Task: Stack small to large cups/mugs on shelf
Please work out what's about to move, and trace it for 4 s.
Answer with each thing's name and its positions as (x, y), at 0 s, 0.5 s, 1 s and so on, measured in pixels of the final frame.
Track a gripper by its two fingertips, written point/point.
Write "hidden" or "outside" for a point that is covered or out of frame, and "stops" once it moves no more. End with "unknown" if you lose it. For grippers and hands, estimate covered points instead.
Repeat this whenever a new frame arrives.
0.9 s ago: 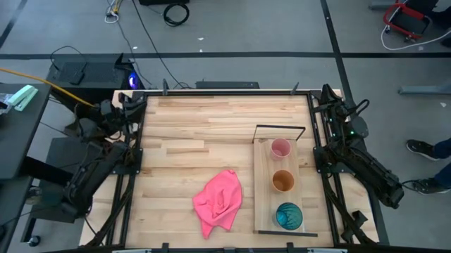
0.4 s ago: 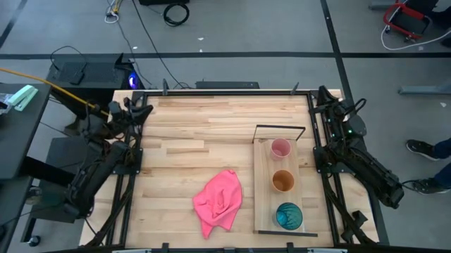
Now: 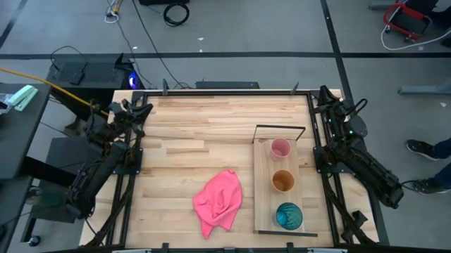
robot's right gripper: (322, 86)/(323, 85) (316, 91)/(319, 91) (314, 96)/(316, 96) stops

